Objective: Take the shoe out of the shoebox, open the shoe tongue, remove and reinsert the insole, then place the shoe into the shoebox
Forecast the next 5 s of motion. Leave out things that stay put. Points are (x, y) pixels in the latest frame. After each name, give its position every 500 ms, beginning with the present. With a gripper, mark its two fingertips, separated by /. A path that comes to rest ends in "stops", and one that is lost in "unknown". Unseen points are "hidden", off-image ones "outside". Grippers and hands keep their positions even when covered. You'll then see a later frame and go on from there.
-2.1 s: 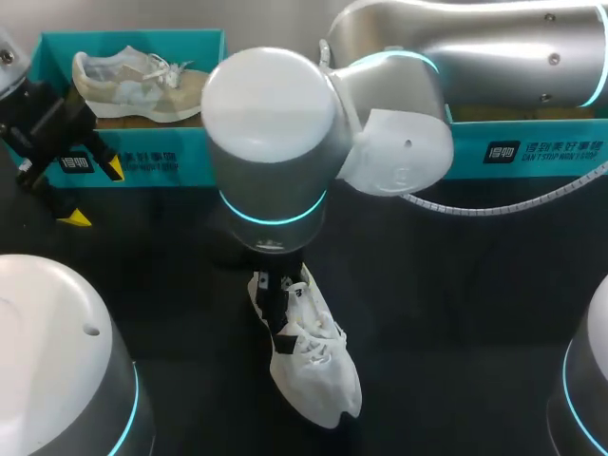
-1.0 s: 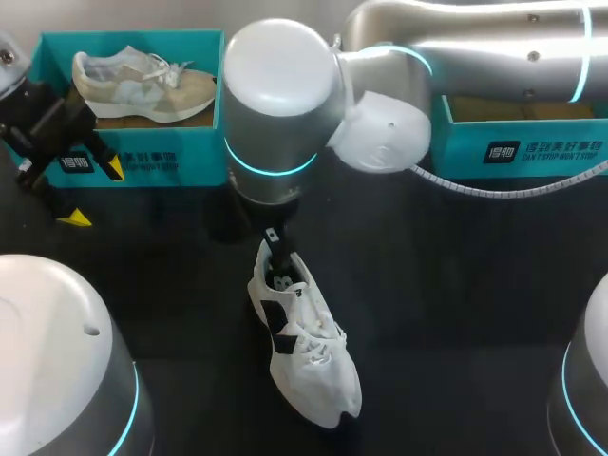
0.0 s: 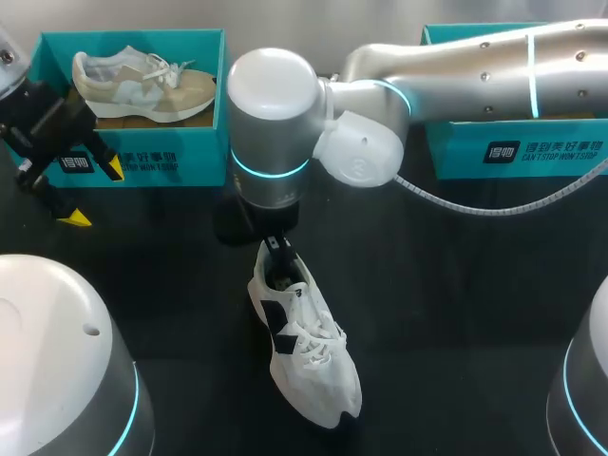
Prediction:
white sneaker with black patches: (307, 338) (307, 336) (311, 332) (328, 306) (355, 269) (401, 210) (435, 167) (475, 112) (498, 76) (510, 54) (529, 35)
robot's right gripper: (279, 280)/(261, 240) (276, 273)/(268, 255) (277, 267)/(274, 259) (303, 221)/(301, 212) (312, 214)/(310, 205) (372, 132)/(370, 124) (401, 112)/(399, 104) (463, 51)/(462, 43) (492, 21)/(492, 13) outside outside

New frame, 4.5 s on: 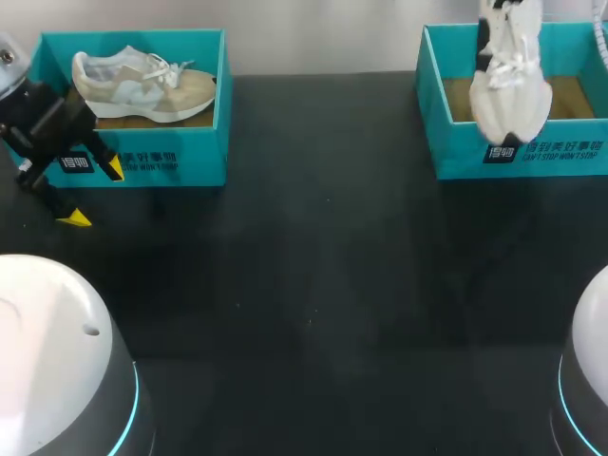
white sneaker with black patches: (510, 54) (529, 35) (548, 15) (550, 12) (540, 8) (543, 9) (544, 20) (543, 34) (541, 42) (540, 60) (538, 78)

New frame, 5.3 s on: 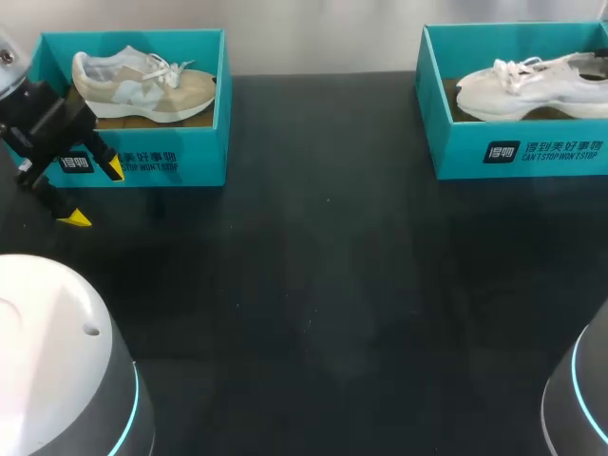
white sneaker with black patches: (538, 89) (540, 95) (532, 102) (532, 108) (532, 113) (531, 115) (532, 118) (533, 122) stops
robot's right gripper: outside outside (604, 106)/outside (599, 114)/outside (595, 122)/(604, 121) (591, 128)/(600, 127) (596, 126)/(605, 125) (593, 133)/(601, 132) (592, 135)/(601, 134) (576, 129)/outside (585, 105)/outside

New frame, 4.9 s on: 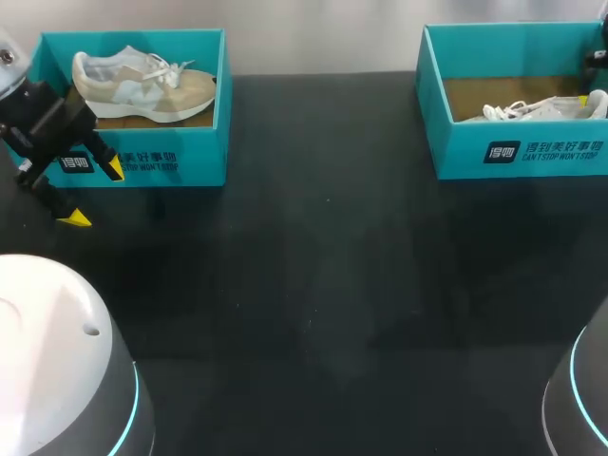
robot's left gripper: (118, 188)/(90, 229) (118, 188)/(90, 229) (118, 188)/(90, 229) (118, 188)/(90, 229) (118, 188)/(90, 229) (95, 172)/(70, 211) (75, 140)/(41, 176) (68, 118)/(22, 145) (59, 95)/(10, 117) (33, 68)/outside (38, 59)/outside
robot's right gripper: (583, 109)/outside (586, 85)/outside (593, 71)/outside (584, 92)/outside (580, 102)/outside stops

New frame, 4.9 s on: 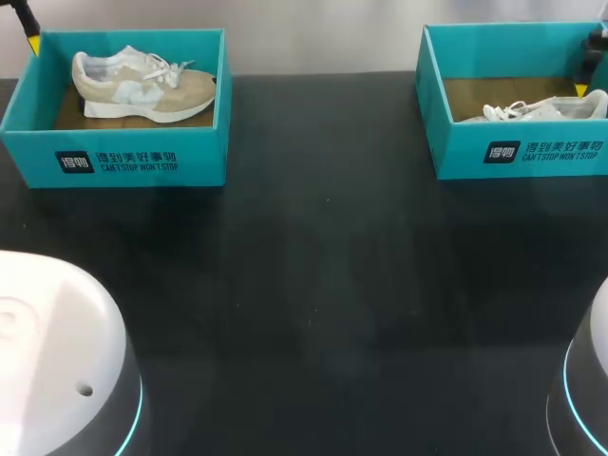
robot's left gripper: (34, 59)/outside (55, 57)/(10, 61) (60, 48)/(17, 50) (84, 58)/(44, 55) (98, 70)/(61, 68) (98, 80)/(70, 80) (100, 87)/(71, 86) (102, 92)/(75, 92) (98, 93)/(79, 94) (98, 94)/(78, 95) (92, 95)/(79, 95)

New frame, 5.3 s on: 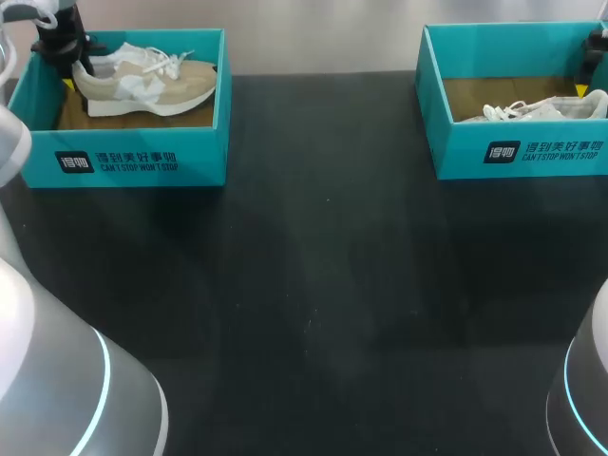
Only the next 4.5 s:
beige sneaker: (143, 81) (131, 66) (118, 42) (110, 18) (102, 2) (93, 0) (90, 2) (90, 14) (94, 58) (130, 112)
robot's left gripper: (88, 93)/(79, 94) (74, 79)/(65, 80) (60, 58)/(50, 59) (51, 29)/(41, 29) (27, 1)/outside outside (6, 2)/outside outside outside (34, 119)/(20, 116)

